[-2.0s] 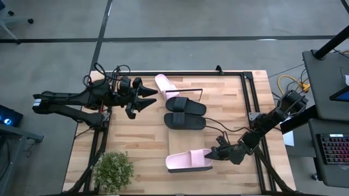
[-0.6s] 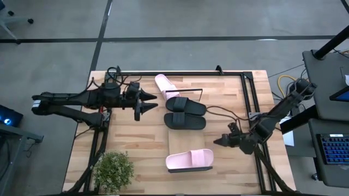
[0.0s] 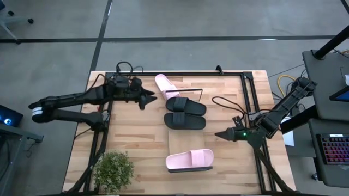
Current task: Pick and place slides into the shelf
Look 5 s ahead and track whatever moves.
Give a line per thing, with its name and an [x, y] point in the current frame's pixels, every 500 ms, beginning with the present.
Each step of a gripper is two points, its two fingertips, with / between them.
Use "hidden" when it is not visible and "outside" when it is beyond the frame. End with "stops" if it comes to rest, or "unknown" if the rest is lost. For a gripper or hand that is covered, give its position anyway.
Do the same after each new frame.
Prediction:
robot's left gripper: [154, 93]/[157, 97] [156, 88]/[158, 90] [161, 86]/[163, 86] [161, 88]/[164, 87] [161, 85]/[164, 85] [163, 86]/[166, 85] [163, 88]/[166, 88] [165, 91]/[168, 91] [165, 91]/[167, 91] [166, 91]/[166, 91] [169, 85]/[169, 85]

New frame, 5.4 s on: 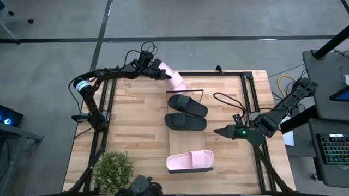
pink slide sandal: [172, 77] [171, 68] [169, 62] [167, 61] [169, 64] [171, 74] [172, 84] [170, 98] [177, 115] [178, 121] [179, 127]
robot's left gripper: [170, 77]/[170, 77] [170, 70]/[170, 70] [168, 61]/[168, 61] [166, 59]/[166, 59] [167, 61]/[167, 61] [172, 72]/[172, 72] [171, 84]/[171, 84] [170, 95]/[170, 95] [177, 114]/[177, 114] [177, 120]/[177, 120] [179, 126]/[179, 126]
robot's right gripper: [214, 131]/[215, 131] [214, 131]/[215, 131] [214, 131]/[216, 131] [219, 126]/[221, 126] [226, 120]/[227, 120] [228, 120]/[228, 120] [230, 118]/[230, 118] [231, 115]/[231, 115] stops

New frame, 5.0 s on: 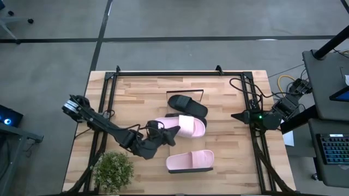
pink slide sandal: [179, 127] [182, 132] [183, 133] [187, 138] stops
robot's left gripper: [179, 126]/[179, 126] [181, 131]/[181, 131] [182, 133]/[182, 133] [185, 138]/[185, 138] [186, 134]/[186, 134] [187, 135]/[187, 135] [190, 140]/[190, 140] [189, 138]/[189, 138] [189, 139]/[189, 139] stops

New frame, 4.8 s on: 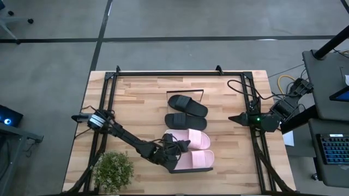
robot's left gripper: [189, 141]/[189, 141] [190, 142]/[190, 142] [190, 142]/[191, 142] [189, 142]/[192, 142] [186, 141]/[188, 141] [179, 124]/[182, 127] [165, 107]/[168, 110] [147, 97]/[149, 100] [139, 95]/[140, 98] [134, 95]/[134, 98] [127, 95]/[126, 99]
robot's right gripper: [229, 118]/[229, 118] [228, 118]/[228, 118] [228, 118]/[228, 118] [228, 118]/[228, 118] [228, 119]/[228, 119] [228, 117]/[228, 117] [230, 112]/[230, 112] [237, 103]/[237, 102] [243, 98]/[243, 98] [245, 98]/[245, 98] [249, 99]/[249, 99]

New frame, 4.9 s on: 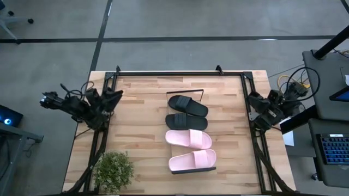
robot's left gripper: [128, 94]/[127, 98] [127, 95]/[127, 99] [127, 94]/[127, 98] [127, 94]/[127, 97] [126, 94]/[126, 97] [127, 97]/[127, 101] [125, 103]/[124, 107] [130, 112]/[129, 115] [135, 120]/[134, 125] [136, 126]/[135, 130] [137, 129]/[135, 134]
robot's right gripper: [249, 98]/[249, 98] [260, 96]/[260, 96] [259, 93]/[259, 93] [255, 93]/[255, 93] [258, 90]/[258, 90] [255, 96]/[255, 96] [254, 105]/[254, 105] [250, 113]/[250, 113] [239, 124]/[239, 124] [232, 134]/[232, 134] [229, 136]/[229, 136]

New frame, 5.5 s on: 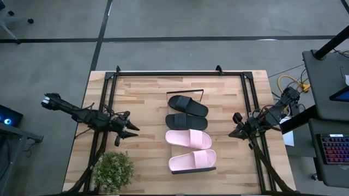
robot's left gripper: [139, 131]/[137, 136] [140, 120]/[139, 125] stops

